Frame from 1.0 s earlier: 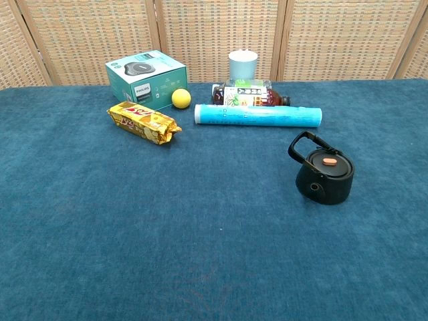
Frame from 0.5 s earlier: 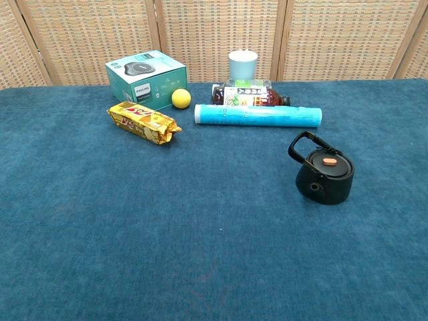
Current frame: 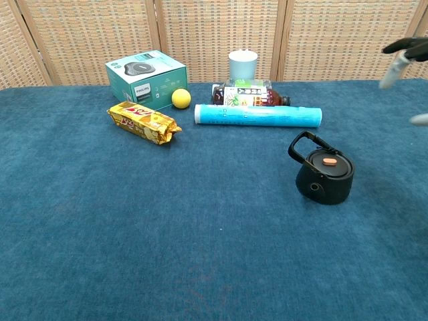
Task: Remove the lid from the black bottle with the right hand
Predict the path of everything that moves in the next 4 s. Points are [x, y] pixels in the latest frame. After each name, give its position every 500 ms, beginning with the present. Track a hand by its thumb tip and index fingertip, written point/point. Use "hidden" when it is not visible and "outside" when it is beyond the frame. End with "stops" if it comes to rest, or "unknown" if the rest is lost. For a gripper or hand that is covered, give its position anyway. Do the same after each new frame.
black lid with orange knob: [330, 164] [330, 164] [330, 164] [330, 164] [330, 164] [333, 163] [335, 147] [357, 135] [383, 164]
right robot hand: [411, 120]/[383, 86] [320, 146]/[307, 128] [317, 160]/[309, 147] [323, 164]/[317, 154] [324, 166]/[318, 157] [328, 163]/[323, 157] [330, 143]/[326, 139] [356, 134]/[349, 127] [385, 167]/[378, 151]

